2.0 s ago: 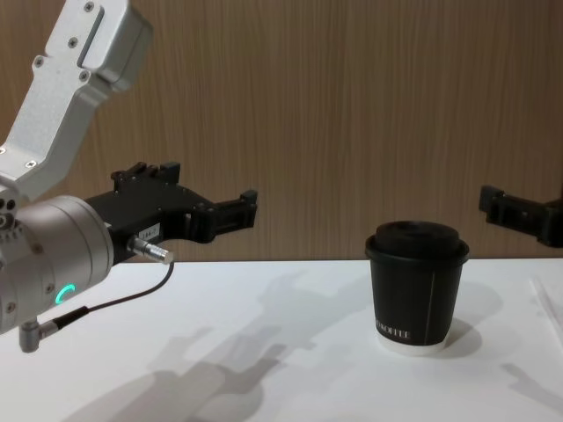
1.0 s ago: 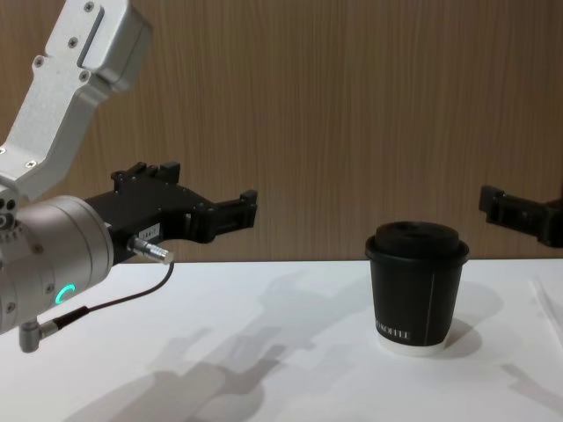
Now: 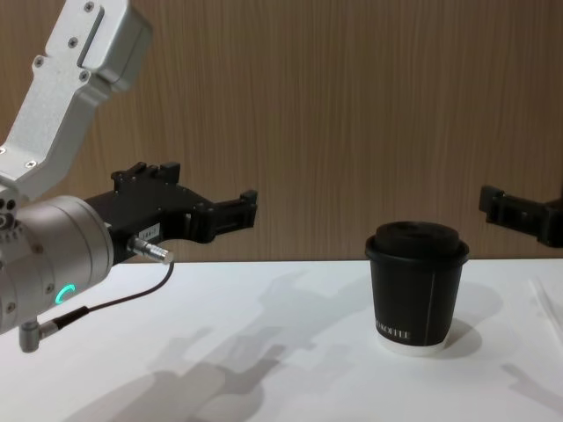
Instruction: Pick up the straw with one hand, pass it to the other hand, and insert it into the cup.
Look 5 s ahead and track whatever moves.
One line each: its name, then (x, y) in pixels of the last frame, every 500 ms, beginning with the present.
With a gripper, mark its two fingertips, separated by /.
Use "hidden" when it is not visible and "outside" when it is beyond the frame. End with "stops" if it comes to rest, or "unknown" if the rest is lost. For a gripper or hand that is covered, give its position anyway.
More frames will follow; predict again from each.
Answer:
right gripper: (486, 199)/(561, 180) (486, 199)/(561, 180) (486, 199)/(561, 180) (491, 205)/(561, 187) (511, 243)/(561, 229) (519, 273)/(561, 263) (525, 300)/(561, 293) (530, 317)/(561, 314) (531, 327)/(561, 324) (530, 335)/(561, 333) (530, 337)/(561, 335)

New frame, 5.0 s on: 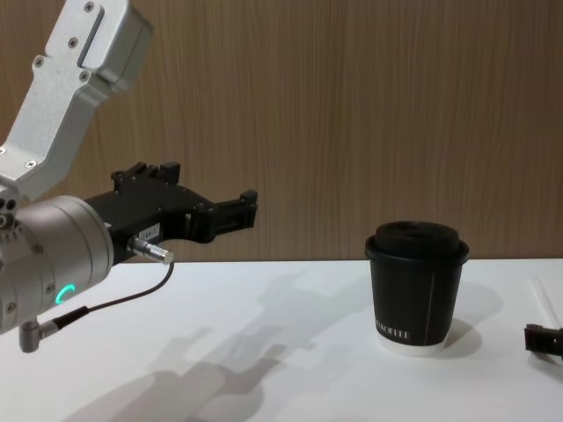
white straw: (552, 316) (552, 316) (552, 316) (550, 315) (539, 314) (540, 299) (542, 234) (529, 169) (477, 109) (416, 80) (386, 69)
right gripper: (530, 337)/(561, 335) (531, 341)/(561, 339) (534, 343)/(561, 341) (552, 342)/(561, 341) (561, 343)/(561, 341) (561, 330)/(561, 328) (561, 268)/(561, 264) (561, 203)/(561, 199) (539, 146)/(541, 140) (487, 117)/(490, 111) (459, 106)/(463, 100)

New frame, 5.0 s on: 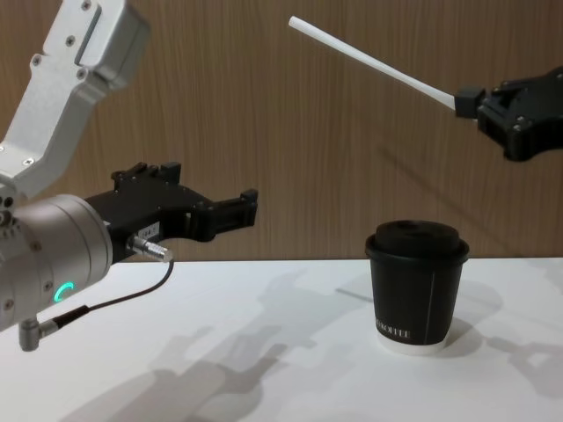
white straw: (386, 69) (377, 64) (376, 64) (376, 64) (376, 64) (376, 64) (382, 61) (380, 62) (377, 64) (376, 64) (378, 59)
left gripper: (252, 201)/(174, 173) (263, 187)/(188, 175) (284, 136)/(223, 146) (310, 49)/(252, 95) (320, 0)/(294, 39) (339, 0)/(311, 54) (366, 0)/(338, 51) (381, 0)/(347, 57) (393, 0)/(351, 64) (387, 15)/(358, 57) (377, 31)/(366, 46)

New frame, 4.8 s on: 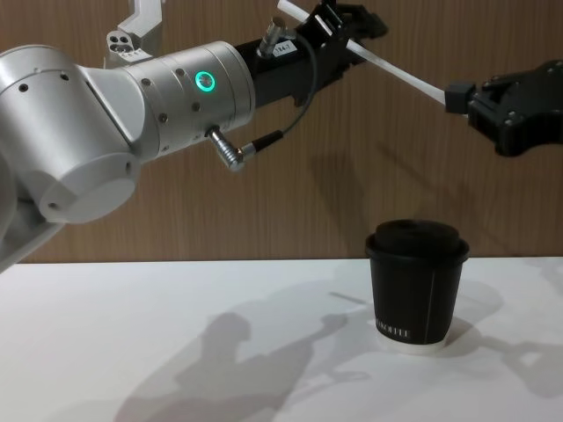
white straw: (376, 60) (379, 59) (380, 64) (381, 62) (384, 54) (389, 47) (395, 59) (395, 71) (394, 83) (395, 94) (397, 104)
left gripper: (380, 26)/(364, 47) (372, 38)/(369, 43) (371, 39)/(368, 43) (378, 36)/(374, 40) (387, 27)/(381, 31) (398, 19)/(390, 22) (406, 31)/(396, 33) (406, 44)/(397, 46) (407, 58)/(397, 59) (408, 70)/(399, 71) (410, 80)/(401, 81)
right gripper: (449, 102)/(453, 96) (449, 102)/(453, 96) (435, 108)/(456, 88) (425, 118)/(466, 79) (420, 123)/(471, 75) stops

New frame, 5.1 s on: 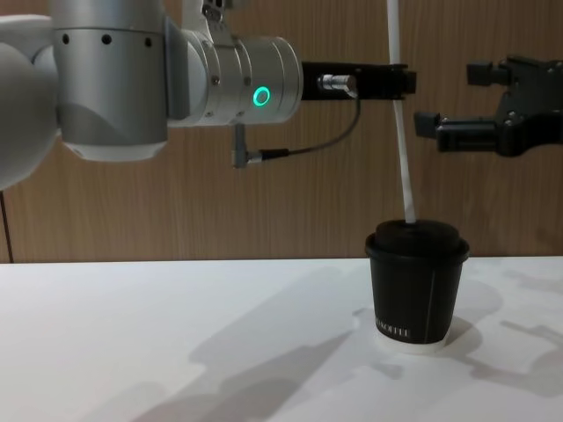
white straw: (398, 106) (399, 117) (399, 141) (399, 218) stops
left gripper: (411, 82)/(401, 83) (413, 94)/(400, 95) (422, 106)/(394, 105) (441, 112)/(381, 109) (433, 117)/(366, 116) (401, 122)/(335, 121) (391, 113)/(320, 111) (398, 109)/(326, 104) (405, 103)/(334, 97) (406, 91)/(334, 87) (403, 83)/(331, 78)
right gripper: (420, 123)/(471, 75) (420, 123)/(471, 75) (420, 123)/(471, 75) (420, 123)/(471, 75) (420, 123)/(471, 75) (420, 123)/(471, 75) (422, 91)/(480, 54) (431, 38)/(494, 21) (434, 5)/(501, 3) (433, 0)/(492, 7) (436, 12)/(479, 18)

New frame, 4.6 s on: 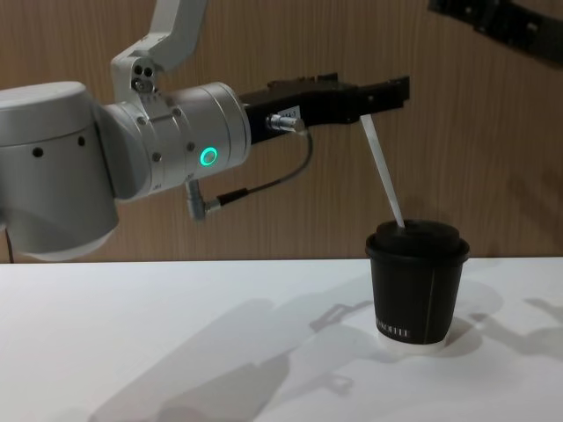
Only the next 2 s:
left gripper: (406, 89)/(333, 84) (402, 81)/(330, 76) (398, 74)/(327, 68) (397, 70)/(325, 64) (397, 70)/(325, 64)
right gripper: (433, 0)/(490, 9) (437, 15)/(476, 21) (442, 31)/(463, 32) (443, 38)/(457, 38) (444, 38)/(458, 38)

